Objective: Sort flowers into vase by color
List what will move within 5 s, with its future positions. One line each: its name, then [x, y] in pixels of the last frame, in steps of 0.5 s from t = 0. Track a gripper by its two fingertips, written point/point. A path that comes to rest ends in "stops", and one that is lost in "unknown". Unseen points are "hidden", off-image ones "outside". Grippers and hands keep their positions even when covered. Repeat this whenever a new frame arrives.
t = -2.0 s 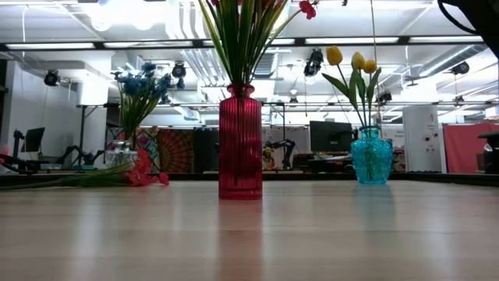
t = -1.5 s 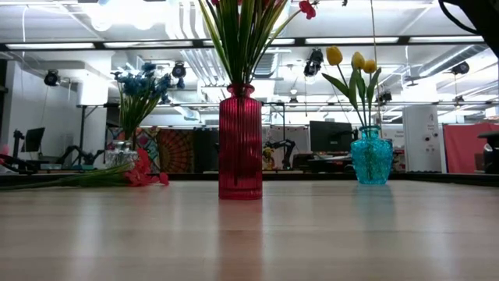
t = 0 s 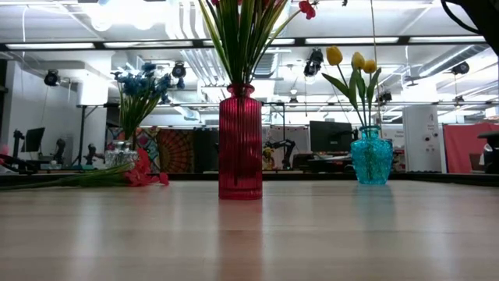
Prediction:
blue flower bunch: hidden hidden hidden [140, 8] [138, 14] [134, 28] [129, 43] [129, 57] [132, 71] [134, 76] [135, 79]
robot's left gripper: outside outside outside outside [141, 9]/[142, 9] [136, 54]/[137, 54] [132, 57]/[132, 57] [127, 68]/[127, 68] [132, 80]/[133, 80] [133, 86]/[134, 86] [129, 88]/[133, 88]

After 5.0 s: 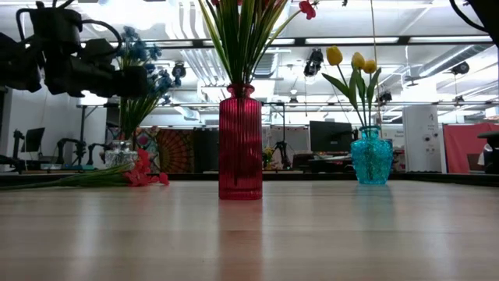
blue flower bunch: [135, 79] [133, 87] [128, 97] [124, 104] [122, 106] stops
robot's left gripper: [129, 88]/[133, 88] [125, 95]/[134, 95] [122, 100]/[138, 100] [117, 110]/[136, 110] [117, 109]/[136, 109] [114, 109]/[134, 109] [113, 109]/[133, 109] [99, 106]/[117, 105] [85, 156]/[100, 153] [65, 178]/[75, 181] [68, 183]/[69, 184]

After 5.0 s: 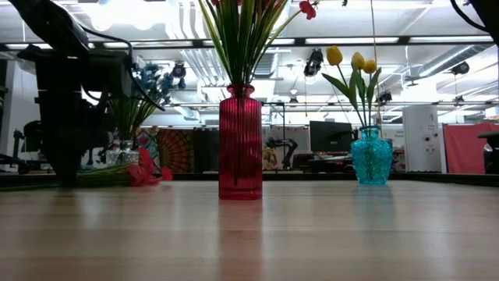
red flower bunch: [104, 175] [130, 132] [145, 67] [133, 16] hidden hidden hidden hidden hidden hidden hidden
robot's left gripper: [68, 183]/[69, 184] [95, 156]/[95, 156] [136, 73]/[136, 73] outside outside outside outside outside outside outside outside

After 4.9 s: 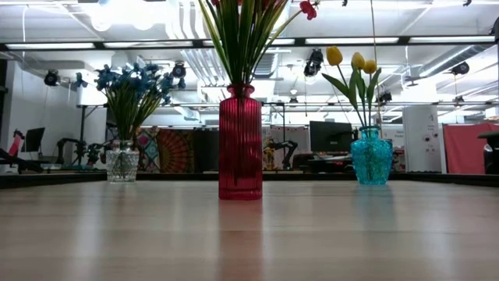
red flower bunch: hidden hidden hidden hidden [398, 4] [397, 4] [396, 4] [395, 4] [396, 4] [396, 4] [360, 8]
robot's left gripper: outside [158, 41]/[153, 16] [195, 111]/[202, 103] [216, 130]/[225, 120] [224, 129]/[232, 120] [226, 128]/[234, 119] [226, 135]/[237, 121] [234, 134]/[246, 128] [240, 145]/[255, 137] [242, 147]/[254, 143] [243, 147]/[253, 143]

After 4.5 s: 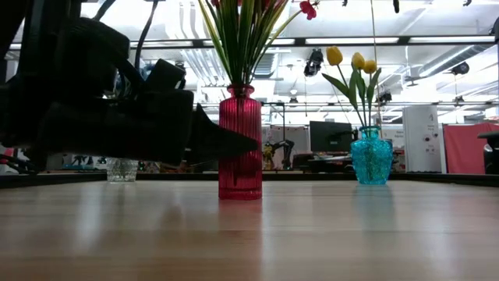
red flower bunch: [396, 4] [360, 8] [324, 11] [292, 14] [279, 16] [265, 18] [255, 22] [251, 27] [247, 33] [246, 38] [245, 42]
robot's right gripper: outside outside outside outside outside outside outside outside outside outside [256, 14]/[256, 14]

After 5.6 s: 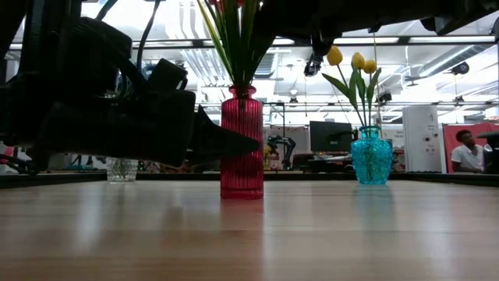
robot's right gripper: [256, 24]/[257, 24] [257, 30]/[257, 30] [258, 37]/[258, 38] [259, 36]/[260, 39] [264, 26]/[270, 35] [266, 14]/[270, 21] [268, 19]/[268, 19] [268, 23]/[268, 23] [269, 30]/[269, 30] [271, 25]/[271, 25] [273, 22]/[276, 29]

